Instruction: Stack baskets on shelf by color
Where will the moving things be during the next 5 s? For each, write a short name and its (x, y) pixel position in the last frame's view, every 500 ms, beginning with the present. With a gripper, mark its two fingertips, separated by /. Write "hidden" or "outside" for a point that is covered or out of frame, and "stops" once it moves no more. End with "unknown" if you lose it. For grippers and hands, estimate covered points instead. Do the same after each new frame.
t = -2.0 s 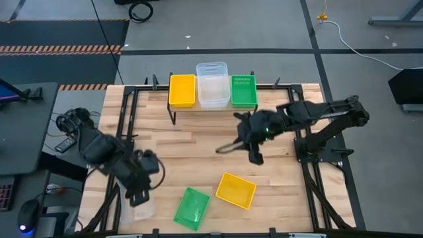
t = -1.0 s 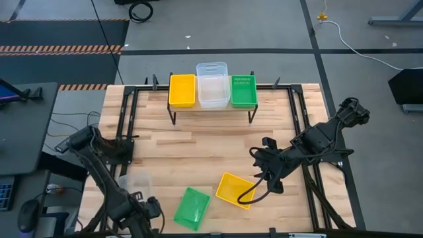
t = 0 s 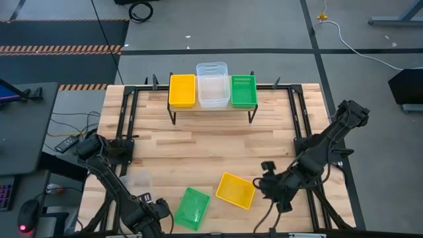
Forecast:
yellow plastic basket: (236, 190) (236, 190) (229, 180) (223, 170) (204, 129) (184, 87) (179, 86) (181, 88) (183, 89) stops
robot's left gripper: (151, 215)/(154, 226) (154, 217)/(157, 227) (157, 215)/(159, 224) (162, 204)/(165, 213) (170, 199)/(173, 207) (179, 194)/(183, 202) (186, 190)/(189, 197) stops
robot's right gripper: (263, 197)/(260, 188) (258, 199)/(252, 191) (254, 199)/(252, 195) (235, 184)/(235, 184) (203, 134)/(203, 134) (191, 107)/(191, 106) (182, 103)/(182, 102) (187, 100)/(187, 99) (188, 97)/(189, 95) stops

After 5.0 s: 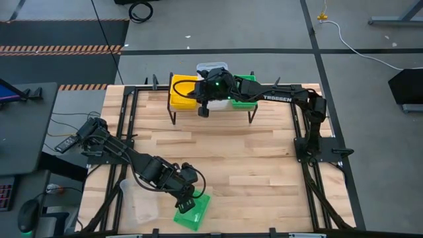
green plastic basket: (192, 208) (192, 208) (192, 208) (192, 208) (192, 208) (192, 208) (201, 194) (211, 175) (219, 160) (219, 156) (219, 152)
robot's left gripper: (188, 189)/(192, 196) (188, 188)/(192, 196) (188, 188)/(192, 196) (184, 199)/(186, 207) (182, 216)/(179, 226) (182, 218)/(179, 229) (194, 208)/(194, 209) (210, 179)/(210, 179) (213, 170)/(213, 171) (216, 167)/(215, 168) (218, 160)/(218, 161)
robot's right gripper: (188, 96)/(188, 94) (188, 95)/(188, 93) (183, 102)/(183, 98) (192, 98)/(192, 94) (232, 142)/(231, 138) (248, 167)/(248, 159) (258, 171)/(258, 162) (238, 177)/(237, 169) (223, 173)/(223, 165) (222, 172)/(222, 165) (226, 174)/(226, 170)

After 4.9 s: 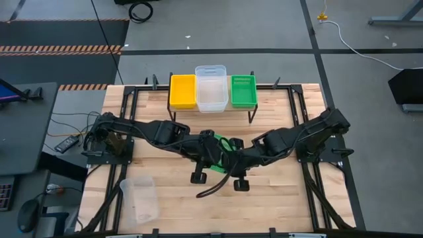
green plastic basket: (219, 153) (220, 147) (225, 139) (233, 115) (239, 96) (245, 80) (246, 76) (245, 80) (244, 84) stops
robot's left gripper: (218, 160)/(218, 161) (217, 158)/(217, 161) (212, 150)/(212, 158) (198, 147)/(198, 154) (183, 157)/(184, 163) (171, 169)/(175, 175) (163, 181)/(168, 186) (164, 180)/(168, 185) (159, 187)/(163, 192) stops
robot's right gripper: (227, 174)/(226, 170) (230, 168)/(230, 167) (236, 160)/(236, 160) (239, 137)/(240, 137) (248, 108)/(248, 108) (253, 96)/(253, 96) (258, 88)/(258, 88) (252, 93)/(252, 93) (254, 99)/(254, 98) (257, 102)/(257, 102) (254, 99)/(254, 99)

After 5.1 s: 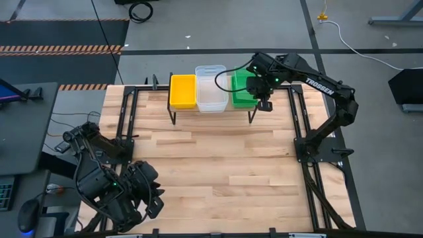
clear plastic basket: (139, 200) (139, 200) (139, 200) (139, 200) (140, 198) (141, 195) (164, 134) (184, 91) (201, 61) (207, 69) (209, 74)
robot's left gripper: (160, 185)/(164, 191) (156, 190)/(160, 196) (146, 213)/(150, 221) (146, 216)/(152, 226) (150, 212)/(154, 220) (165, 205)/(165, 205) (184, 159)/(184, 159) (196, 106)/(197, 106) (211, 88)/(211, 88) (215, 94)/(215, 95) (212, 95)/(212, 96)
robot's right gripper: (254, 99)/(254, 99) (252, 100)/(252, 96) (254, 107)/(254, 103) (256, 108)/(255, 104) (258, 109)/(257, 104) (264, 106)/(264, 101) (265, 105)/(265, 100) (264, 105)/(265, 101) (274, 95)/(277, 91) (284, 92)/(288, 88) (282, 91)/(286, 87)

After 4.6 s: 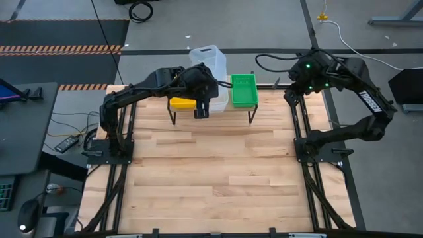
yellow plastic basket: (183, 91) (183, 91) (183, 91) (183, 91) (183, 91) (183, 91) (183, 91) (183, 91) (182, 91) (184, 107) (185, 126)
yellow plastic basket: (183, 92) (183, 92) (183, 92) (183, 92) (183, 92) (183, 92) (183, 92) (183, 92) (182, 92) (184, 107) (185, 125)
clear plastic basket: (208, 71) (210, 75) (211, 79) (211, 81) stops
robot's left gripper: (213, 96)/(213, 96) (212, 94)/(212, 96) (211, 90)/(212, 95) (213, 82)/(214, 87) (200, 56)/(202, 60) (187, 59)/(190, 63) (189, 53)/(193, 56) (188, 52)/(192, 54) (190, 49)/(194, 51) (193, 52)/(197, 54) (194, 52)/(198, 55)
robot's right gripper: (284, 92)/(288, 88) (282, 91)/(286, 87) (282, 91)/(286, 87) (274, 85)/(277, 81) (243, 71)/(245, 67) (227, 73)/(230, 70) (228, 63)/(231, 59) (226, 71)/(230, 68) (225, 71)/(228, 70) (221, 77)/(224, 77) (224, 77)/(224, 77)

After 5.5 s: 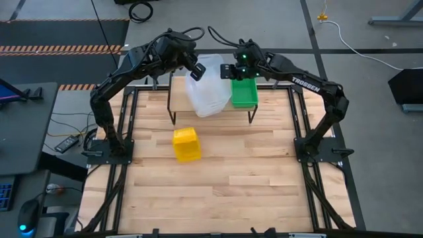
robot's left gripper: (194, 52)/(198, 55) (194, 51)/(198, 55) (194, 53)/(198, 56) (195, 53)/(198, 57) (190, 58)/(194, 61) (174, 67)/(177, 70) (184, 77)/(186, 80) (190, 74)/(192, 77) (196, 77)/(199, 80) (204, 72)/(207, 75) (207, 67)/(209, 71)
robot's right gripper: (224, 74)/(225, 74) (229, 73)/(229, 73) (224, 79)/(225, 78) (224, 69)/(226, 69) (223, 75)/(226, 74) (239, 74)/(242, 73) (236, 86)/(238, 85) (229, 91)/(230, 90) (228, 91)/(230, 91) (225, 91)/(226, 90) (224, 90)/(225, 89)

